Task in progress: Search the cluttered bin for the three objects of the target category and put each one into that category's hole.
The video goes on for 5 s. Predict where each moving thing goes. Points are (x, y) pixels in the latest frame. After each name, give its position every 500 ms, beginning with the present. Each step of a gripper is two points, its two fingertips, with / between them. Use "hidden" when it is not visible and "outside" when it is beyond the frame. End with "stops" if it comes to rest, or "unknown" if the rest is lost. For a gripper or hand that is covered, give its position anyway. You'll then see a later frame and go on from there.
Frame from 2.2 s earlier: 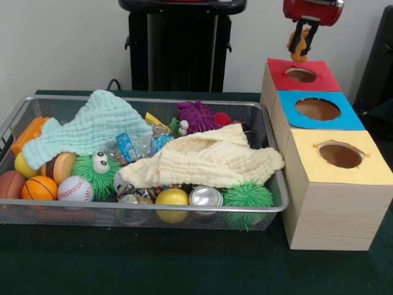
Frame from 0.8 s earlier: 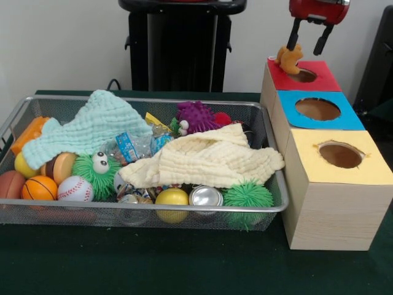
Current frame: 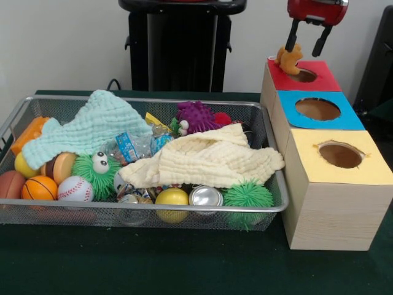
gripper: (307, 55)/(288, 51) (307, 55)/(287, 51) (296, 56)/(276, 52) (274, 53)/(274, 53) (274, 52)/(274, 52) (271, 53)/(271, 53) (265, 55)/(265, 55) (274, 59)/(253, 54) (271, 63)/(249, 59) (274, 54)/(252, 50) (278, 29)/(255, 26)

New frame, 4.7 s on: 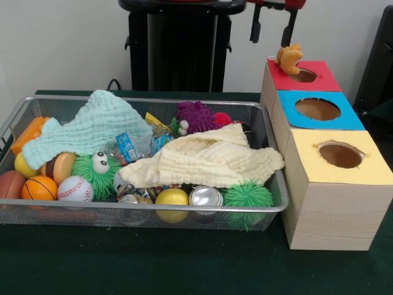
gripper: (277, 44)/(254, 40) (277, 22)/(255, 19) (266, 21)/(243, 17) (260, 26)/(237, 23) (262, 33)/(240, 30) (258, 35)/(236, 32) (251, 32)/(230, 29) (246, 29)/(225, 26) (238, 29)/(218, 26) (232, 32)/(213, 29) (227, 36)/(209, 34)

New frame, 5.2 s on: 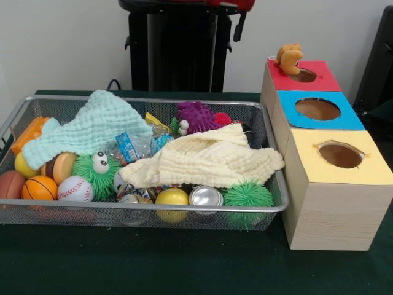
gripper: (231, 40)/(213, 38) (241, 42)/(224, 41) (240, 41)/(223, 39) (243, 40)/(227, 38) (246, 40)/(229, 38) (253, 43)/(237, 41) (261, 45)/(245, 43) (265, 47)/(249, 44) (279, 46)/(262, 44) (289, 47)/(273, 45) (296, 48)/(278, 46)

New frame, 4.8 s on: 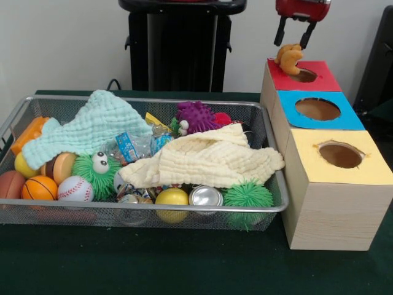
small orange plush toy: (289, 59) (289, 59) (288, 59) (282, 61) stops
gripper: (294, 48)/(277, 45) (297, 49)/(279, 46) (296, 49)/(278, 46) (280, 55)/(261, 51) (267, 63)/(249, 58) (267, 63)/(249, 59) (268, 62)/(250, 58) (271, 54)/(252, 50) (265, 40)/(246, 36) (255, 37)/(235, 33) (252, 41)/(232, 37)

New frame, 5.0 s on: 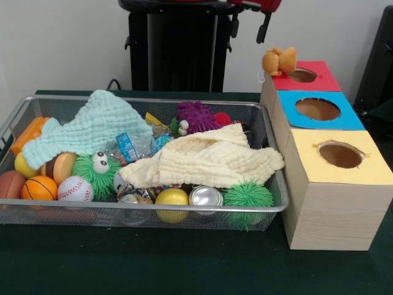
small orange plush toy: (279, 61) (279, 61) (279, 61) (279, 61) (280, 62) (282, 62) (283, 63) (286, 64) (292, 68) stops
gripper: (252, 41)/(232, 37) (252, 45)/(232, 41) (240, 45)/(239, 45) (238, 45)/(238, 45) (247, 48)/(247, 48) (262, 54)/(262, 54) (259, 55)/(259, 55) (263, 55)/(263, 55) (278, 58)/(278, 58) (286, 62)/(286, 62) (277, 62)/(277, 62)

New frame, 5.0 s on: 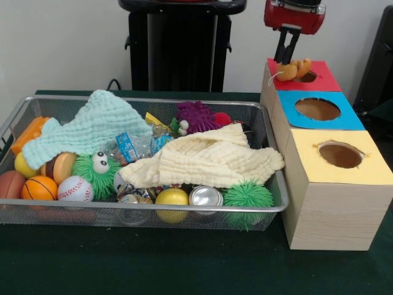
gripper: (277, 62)/(277, 62) (281, 38)/(281, 38) (270, 35)/(270, 35) (240, 41)/(240, 41) (211, 50)/(211, 50) (198, 54)/(198, 54) (188, 59)/(188, 59) (160, 61)/(160, 61) (124, 61)/(124, 61) (112, 62)/(112, 62) (116, 72)/(116, 72)

